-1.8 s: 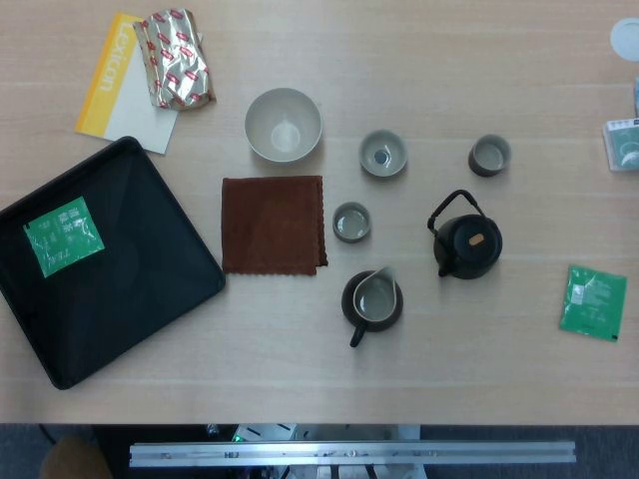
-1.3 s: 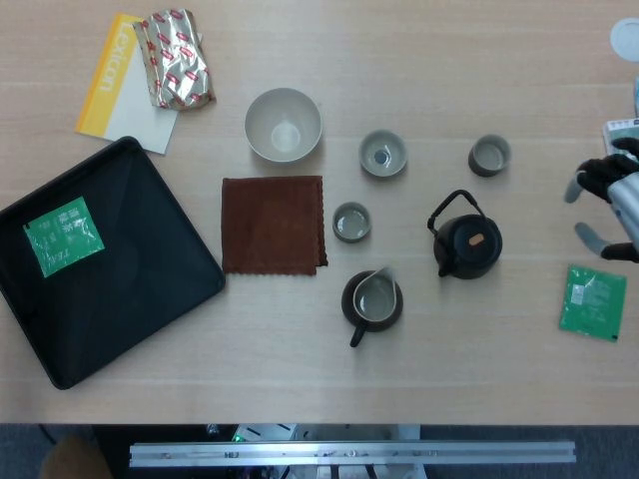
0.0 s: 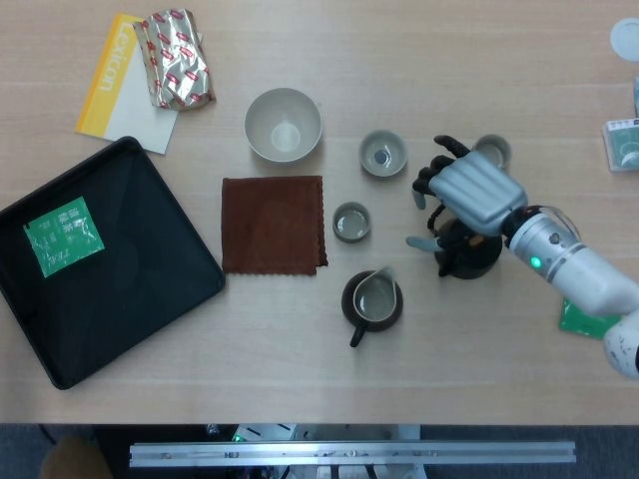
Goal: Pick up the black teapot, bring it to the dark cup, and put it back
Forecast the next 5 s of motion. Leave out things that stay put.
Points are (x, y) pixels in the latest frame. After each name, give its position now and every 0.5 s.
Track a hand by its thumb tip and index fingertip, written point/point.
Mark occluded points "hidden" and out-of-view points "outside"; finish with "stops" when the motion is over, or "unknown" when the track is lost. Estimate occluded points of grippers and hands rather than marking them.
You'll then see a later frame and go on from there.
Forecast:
black teapot: (467, 243) (467, 244) (469, 245) (469, 246) (469, 246) (467, 244) (468, 246) (470, 250) (472, 247) (479, 225) (514, 183)
five-fingered robot hand: (408, 241)/(421, 207) (412, 245)/(426, 214) (423, 244)/(438, 214) (432, 251)/(447, 221) (440, 258)/(452, 230) (445, 245)/(458, 228) (448, 242)/(460, 231) (447, 240)/(462, 230) (444, 240)/(465, 223) (451, 218)/(475, 200) (479, 170)/(498, 162)

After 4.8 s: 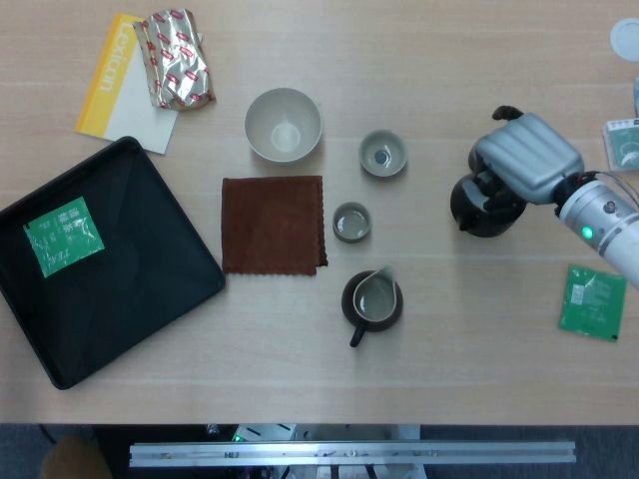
black teapot: (487, 203) (538, 159) (552, 133) (549, 119) (541, 110) (541, 105) (543, 103) (542, 112) (539, 123) (525, 134) (497, 185)
five-fingered robot hand: (465, 184)/(484, 176) (497, 150)/(515, 143) (514, 123)/(532, 119) (511, 110)/(528, 106) (501, 104)/(519, 100) (501, 103)/(518, 97) (503, 101)/(520, 95) (503, 106)/(521, 101) (505, 108)/(523, 106) (497, 113)/(517, 110) (470, 167)/(490, 161)

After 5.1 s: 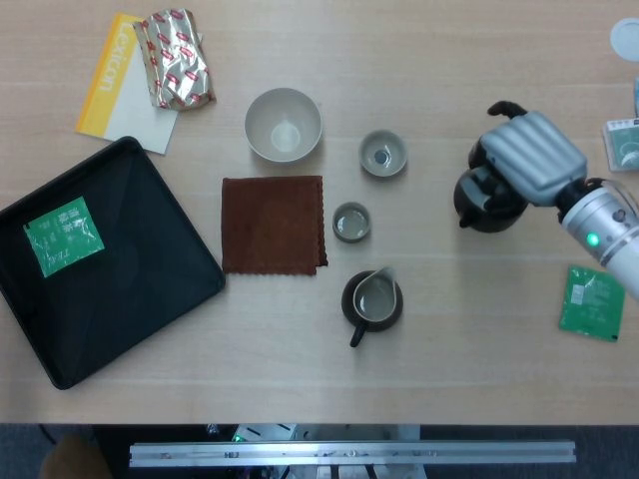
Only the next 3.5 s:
black teapot: (490, 198) (471, 245) (465, 265) stops
five-fingered robot hand: (464, 181)/(483, 174) (444, 239)/(460, 232) (442, 260)/(456, 250) (445, 265)/(455, 253) (443, 264)/(438, 239) (472, 239)/(450, 199) (518, 205)/(496, 169) outside

